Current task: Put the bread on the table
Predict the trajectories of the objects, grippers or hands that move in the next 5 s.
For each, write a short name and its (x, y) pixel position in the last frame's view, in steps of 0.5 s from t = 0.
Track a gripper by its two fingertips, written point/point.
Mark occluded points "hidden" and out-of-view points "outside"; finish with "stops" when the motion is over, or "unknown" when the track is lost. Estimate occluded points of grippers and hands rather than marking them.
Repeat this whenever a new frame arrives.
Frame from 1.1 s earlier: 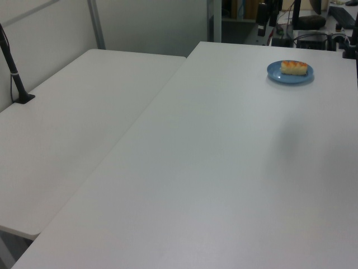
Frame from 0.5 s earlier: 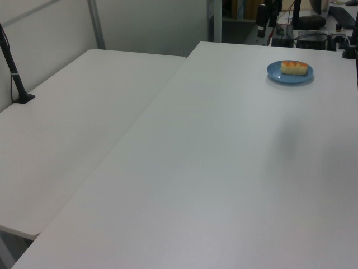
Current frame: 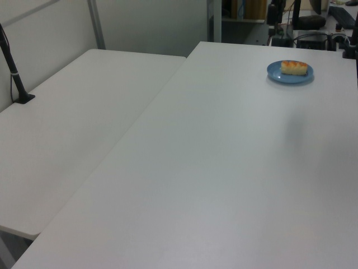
yellow bread with orange top: (294, 68) (294, 68) (294, 68) (294, 68) (294, 68) (286, 60) (262, 46) (240, 60) (235, 71) stops
gripper: (278, 24)/(272, 35) (290, 21)/(286, 32) (295, 39)/(290, 50) (295, 57)/(289, 68) (295, 64)/(291, 71) (288, 58)/(284, 62) (264, 43)/(259, 47) (241, 60)/(236, 64) (244, 61)/(234, 69) (247, 47)/(235, 55) (273, 22)/(258, 26)

